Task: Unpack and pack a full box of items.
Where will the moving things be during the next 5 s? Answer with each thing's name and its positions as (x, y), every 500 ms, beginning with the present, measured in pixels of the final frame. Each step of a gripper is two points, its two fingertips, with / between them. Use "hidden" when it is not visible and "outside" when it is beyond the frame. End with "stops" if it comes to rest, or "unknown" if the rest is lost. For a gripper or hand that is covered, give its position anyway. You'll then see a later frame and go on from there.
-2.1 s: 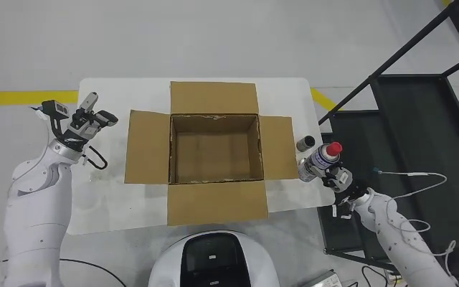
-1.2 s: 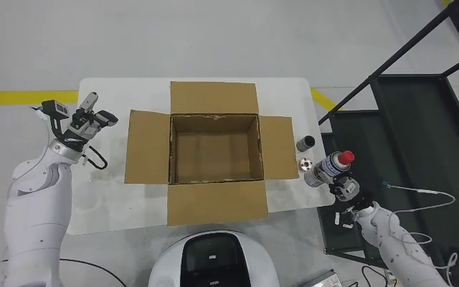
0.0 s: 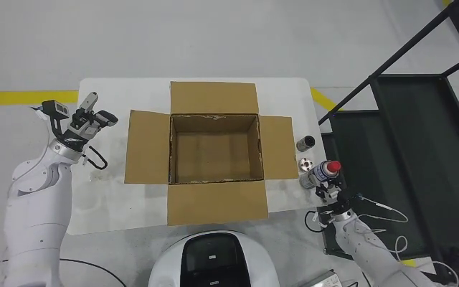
WD-40 spray can with red cap: (319, 174) (318, 175) (316, 175) (316, 175) (316, 175) (317, 178) (334, 175) (324, 156) (320, 148) (315, 142) (308, 133)
robot's right gripper: (309, 174)/(324, 166) (304, 175)/(320, 166) (304, 193)/(331, 178) (304, 185)/(329, 172) (302, 179)/(322, 169) (304, 181)/(315, 174) (319, 178)/(331, 168) (306, 158)/(319, 147) (305, 153)/(318, 143) (308, 148)/(323, 138) (295, 142)/(311, 126)

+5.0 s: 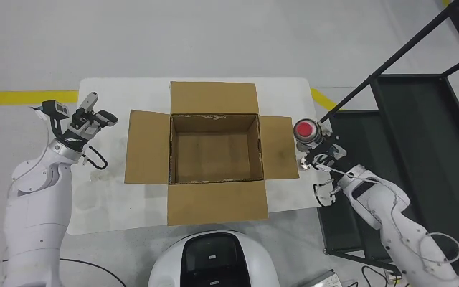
WD-40 spray can with red cap: (308, 133) (279, 136) (279, 136) (255, 139) (227, 147) (218, 158) (217, 170) (218, 174) stops
robot's right gripper: (295, 142)/(311, 126) (271, 150)/(282, 130) (272, 150)/(283, 130) (260, 156)/(266, 135) (228, 159)/(230, 139) (225, 166)/(227, 148) (220, 180)/(221, 144) (219, 171)/(224, 126) (270, 177)/(283, 135) (273, 178)/(286, 135) (303, 170)/(324, 140)

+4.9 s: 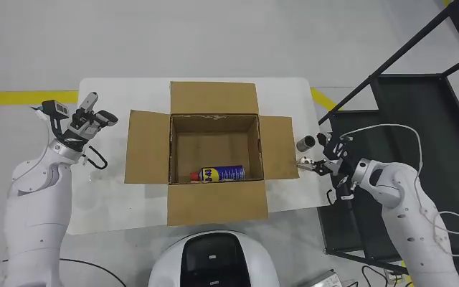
round silver metal flange: (306, 164) (306, 164) (306, 164) (306, 164) (306, 164) (306, 163) (313, 157) (327, 148) (302, 143) (296, 143) (267, 141)
robot's right gripper: (296, 168)/(316, 135) (305, 175)/(326, 147) (303, 173)/(326, 150) (296, 175)/(318, 155) (293, 176)/(314, 157) (296, 168)/(307, 159) (306, 166)/(313, 160) (321, 154)/(330, 146) (289, 151)/(296, 139) (287, 151)/(294, 139) (266, 152)/(272, 138)

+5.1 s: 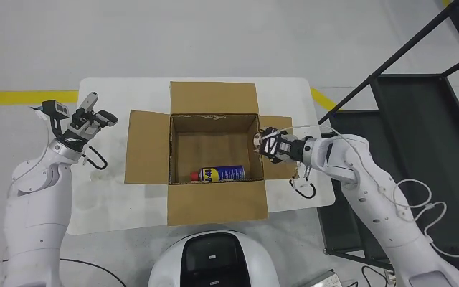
round silver metal flange: (260, 141) (231, 142) (228, 149) stops
robot's right gripper: (255, 151)/(259, 137) (227, 150)/(230, 137) (222, 157)/(224, 145) (223, 157)/(226, 146) (219, 167)/(225, 133) (256, 173)/(263, 128) (286, 175)/(298, 133) (296, 162)/(314, 128) (298, 159)/(317, 137) (297, 154)/(318, 137) (298, 149)/(321, 135)

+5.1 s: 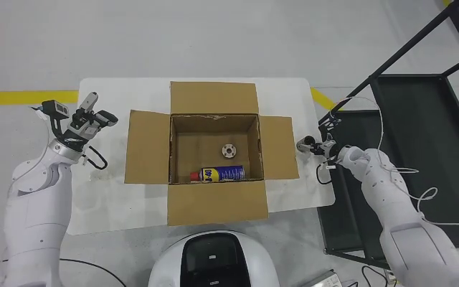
dark metal cylinder sleeve: (306, 143) (306, 143) (306, 142) (311, 119) (269, 136) (250, 139) (240, 136) (228, 140) (216, 143) (204, 146) (207, 153)
robot's right gripper: (298, 147)/(321, 134) (296, 147)/(317, 135) (299, 141)/(307, 137) (309, 120)/(317, 112) (256, 149)/(260, 134) (253, 152)/(256, 136) (233, 147)/(236, 132) (196, 152)/(196, 139) (196, 157)/(196, 145) (198, 159)/(200, 144) (192, 165)/(191, 127)

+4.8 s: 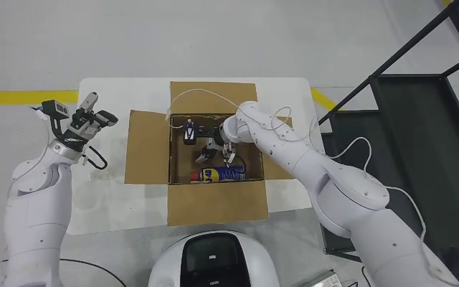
robot's left gripper: (114, 111)/(93, 93) (116, 112)/(97, 95) (132, 130)/(127, 114) (144, 118)/(137, 103) (170, 121)/(171, 111) (188, 132)/(198, 129) (187, 136)/(198, 132) (182, 132)/(192, 128) (178, 134)/(186, 128) (160, 111)/(158, 99) (143, 87)/(136, 65)
robot's right gripper: (198, 165)/(200, 133) (198, 180)/(192, 135) (238, 189)/(237, 141) (237, 188)/(237, 141) (291, 161)/(291, 138) (295, 151)/(298, 144) (289, 153)/(280, 140) (251, 174)/(240, 152) (226, 183)/(228, 158) (238, 176)/(233, 149) (268, 189)/(266, 173)

